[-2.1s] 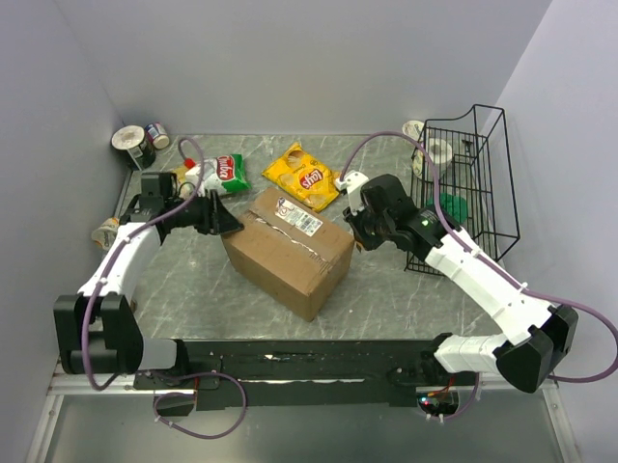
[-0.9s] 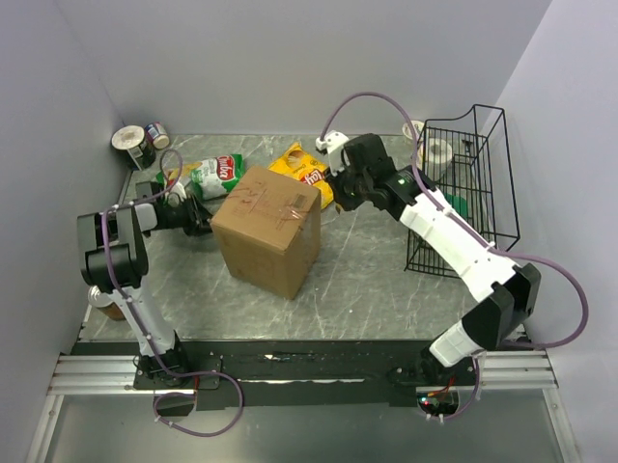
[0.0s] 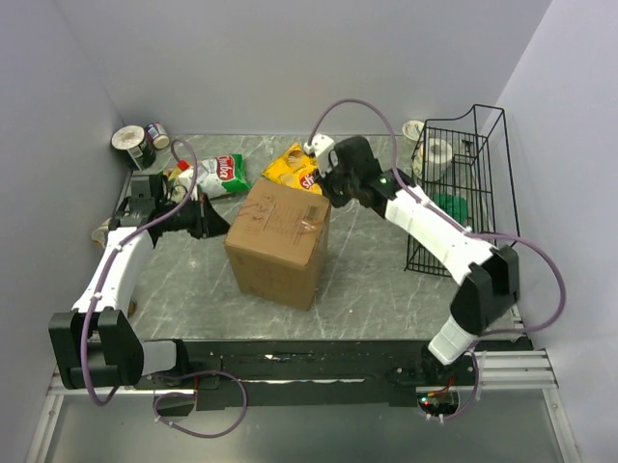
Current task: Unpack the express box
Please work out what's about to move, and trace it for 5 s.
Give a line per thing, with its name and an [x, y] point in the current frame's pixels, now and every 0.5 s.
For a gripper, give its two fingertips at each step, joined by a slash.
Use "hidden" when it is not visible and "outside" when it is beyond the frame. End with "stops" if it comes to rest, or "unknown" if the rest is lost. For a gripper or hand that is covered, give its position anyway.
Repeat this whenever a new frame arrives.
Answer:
brown cardboard box: [278, 243] [275, 256] [277, 255] [286, 247] [295, 243] [308, 246] [313, 247] stops
yellow utility knife: [329, 199] [334, 236] [332, 232] [332, 260] [322, 274] [329, 257] [372, 198] [387, 176] [378, 184] [370, 192] [372, 194]
robot's left gripper: [234, 229]/[234, 229] [185, 213]/[185, 213] [227, 263]/[227, 263] [247, 218]/[247, 218] [270, 194]/[273, 197] [310, 198]/[314, 204] [264, 155]/[277, 167] [314, 183]/[316, 187] [322, 205]/[322, 205] [331, 185]/[334, 204] [339, 203]/[339, 210]
robot's right gripper: [324, 196]/[327, 193] [331, 234]/[334, 230] [328, 229]/[331, 226] [331, 258]/[333, 254] [322, 278]/[322, 274] [310, 281]/[311, 277] [357, 200]/[359, 196] [386, 166]/[390, 164] [370, 180]/[375, 178] [361, 192]/[364, 189] [351, 197]/[355, 194]

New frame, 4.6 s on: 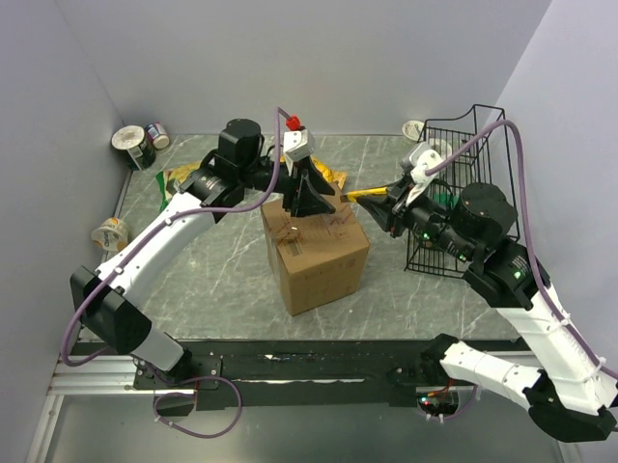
yellow utility knife: [368, 194] [373, 194] [378, 193] [376, 190] [366, 188] [357, 193] [355, 195] [354, 195] [354, 196] [357, 200] [358, 201]
robot's left gripper: [334, 193]/[336, 209] [339, 208]/[339, 209] [325, 209]/[325, 209] [296, 174]/[301, 183] [320, 220]/[320, 220] stops
robot's right gripper: [357, 194]/[360, 191] [352, 197]/[355, 194] [360, 191]/[363, 187] [377, 196]/[381, 193] [361, 186]/[365, 184] [352, 189]/[356, 188] [351, 192]/[355, 190] [353, 190]/[357, 188] [351, 192]/[355, 190] [352, 199]/[357, 197] [355, 204]/[359, 202]

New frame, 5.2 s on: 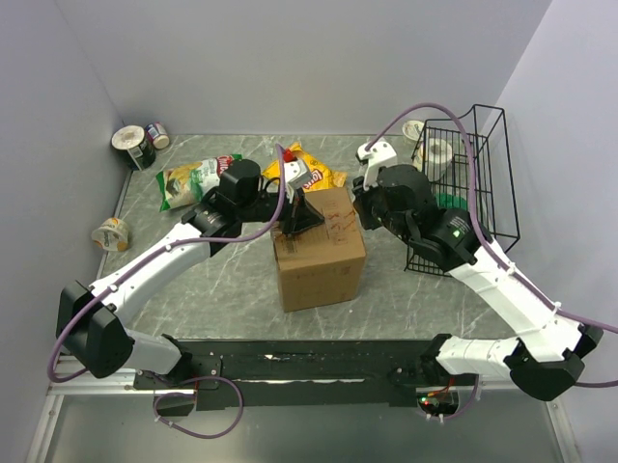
brown cardboard box: [318, 249] [310, 247] [301, 249] [299, 250] [300, 250] [300, 250] stops
yellow utility knife: [358, 201] [343, 189] [339, 182] [337, 174] [331, 177] [330, 178] [329, 178] [329, 180] [329, 180] [328, 181] [333, 189]
robot's right gripper: [354, 204]/[359, 202] [342, 194]/[346, 192] [325, 183]/[329, 181] [329, 170]/[333, 168] [323, 176]/[326, 174] [324, 176]/[327, 174] [324, 174]/[328, 171] [324, 177]/[327, 174] [324, 177]/[327, 175] [322, 178]/[325, 176] [332, 190]/[335, 187]

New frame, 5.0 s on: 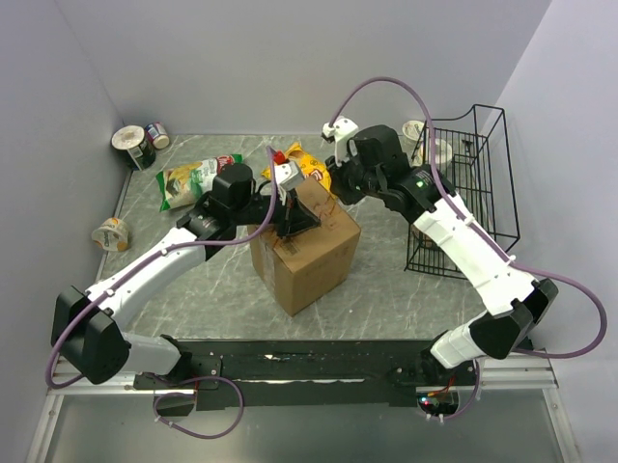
yellow utility knife: [333, 189] [327, 187] [321, 185] [315, 185] [319, 186] [323, 187] [331, 193] [344, 203] [346, 193] [340, 190] [336, 190]
robot's right gripper: [332, 189]/[335, 187] [339, 191]/[342, 188] [338, 190]/[342, 188] [309, 187]/[313, 184] [319, 189]/[322, 186] [323, 190]/[326, 187] [329, 192]/[332, 189] [341, 202]/[344, 200] [343, 188]/[347, 186] [338, 183]/[341, 181] [333, 190]/[336, 188]

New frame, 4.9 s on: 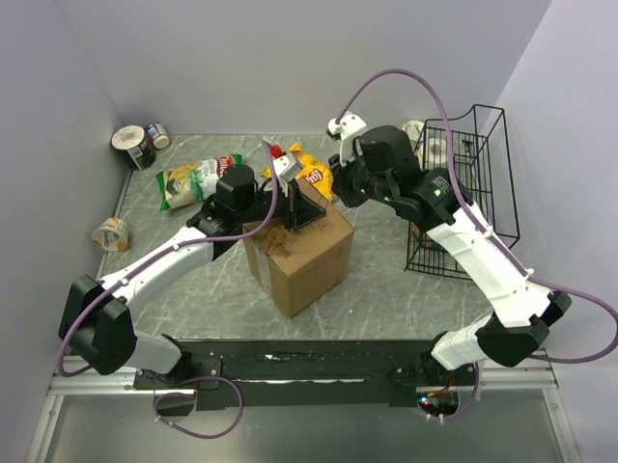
yellow utility knife: [336, 190] [334, 191] [333, 190] [331, 191] [330, 191] [330, 191] [330, 193] [332, 196] [334, 200] [336, 205] [346, 198]
robot's right gripper: [333, 188]/[337, 185] [332, 191]/[336, 188] [330, 188]/[334, 185] [329, 188]/[333, 185] [328, 185]/[332, 182] [328, 184]/[331, 181] [328, 192]/[332, 189] [330, 194]/[333, 192] [334, 202]/[338, 199] [338, 206]/[342, 203] [346, 167]/[350, 165]

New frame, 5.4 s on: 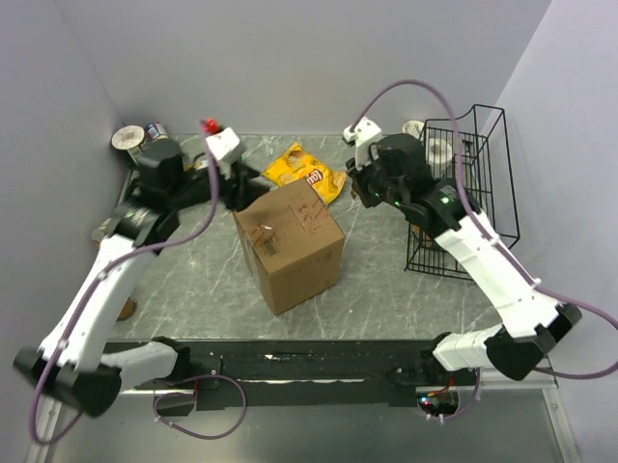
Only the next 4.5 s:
brown cardboard box: [290, 246] [292, 244] [308, 233] [281, 225] [223, 257] [214, 263] [235, 259] [281, 255] stops
yellow utility knife: [355, 191] [343, 192] [341, 190] [306, 182] [283, 193] [313, 190] [319, 202] [353, 209] [359, 230] [354, 238]
robot's left gripper: [261, 173]/[271, 187] [242, 254]/[242, 254] [266, 232]/[266, 232] [217, 215]/[217, 215] [150, 217]/[159, 218] [131, 237]/[154, 234] [169, 242]/[188, 243] [217, 199]/[231, 200] [218, 255]/[222, 258] [220, 241]/[232, 247]
robot's right gripper: [354, 185]/[358, 182] [339, 190]/[343, 187] [340, 190]/[343, 187] [300, 177]/[303, 174] [280, 183]/[283, 180] [305, 193]/[308, 191] [314, 200]/[317, 198] [351, 201]/[355, 199] [356, 230]/[359, 228] [351, 234]/[354, 231]

